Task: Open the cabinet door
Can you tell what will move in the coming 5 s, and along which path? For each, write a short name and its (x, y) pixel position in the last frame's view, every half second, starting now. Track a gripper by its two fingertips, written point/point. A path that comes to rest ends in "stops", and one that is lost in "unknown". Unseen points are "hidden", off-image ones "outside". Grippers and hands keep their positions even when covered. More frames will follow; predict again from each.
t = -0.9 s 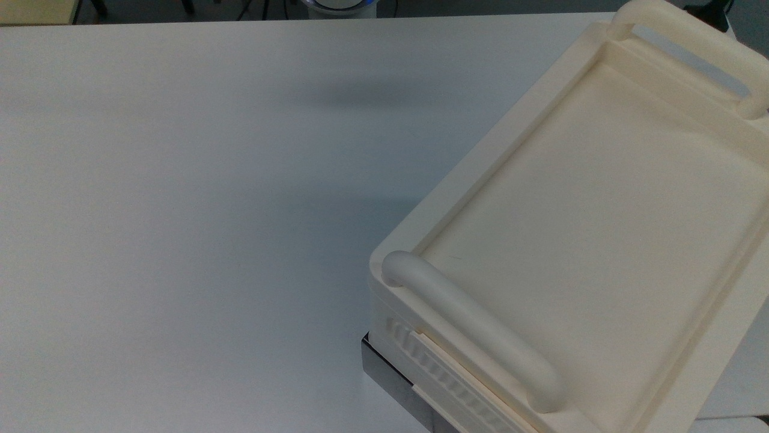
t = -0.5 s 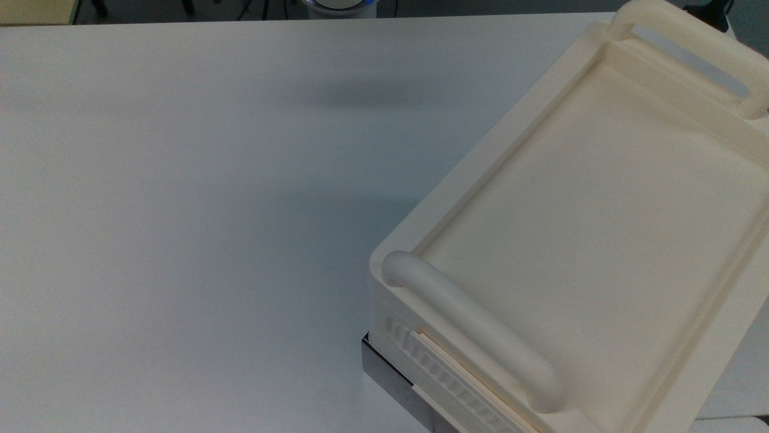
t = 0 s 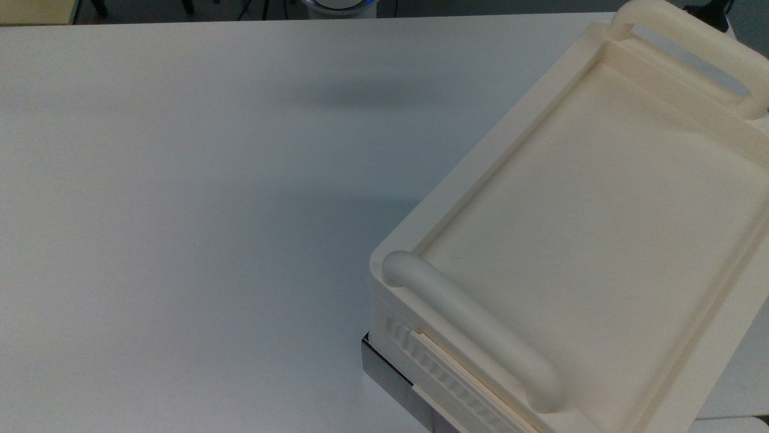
cream cabinet door with copper handle: hidden hidden hidden hidden hidden hidden hidden hidden (459, 174) (419, 161) (384, 162)
gripper: (225, 3)/(295, 4) (239, 11)/outside (327, 36)/(378, 16) (419, 47)/(446, 32) (468, 77)/(493, 60) (504, 94)/(527, 76) (519, 115)/(541, 99) (531, 113)/(539, 107) (508, 98)/(517, 91) (420, 70)/(429, 64) (228, 71)/(272, 50)

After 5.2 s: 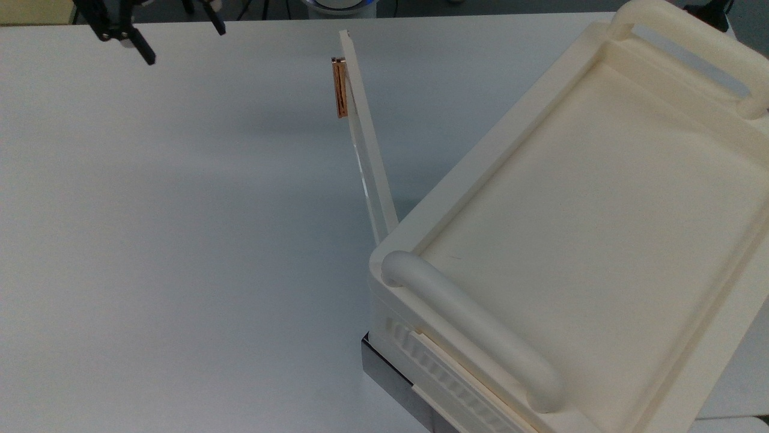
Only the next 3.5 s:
cream cabinet door with copper handle: (370, 162) (356, 166) (351, 168) (343, 172) (320, 184) (306, 192) (295, 200) (295, 200)
gripper: (158, 63)/(221, 37) (108, 24)/(179, 0) (203, 28)/(275, 3) (263, 68)/(339, 53) (214, 98)/(286, 92) (133, 33)/(204, 38) outside outside

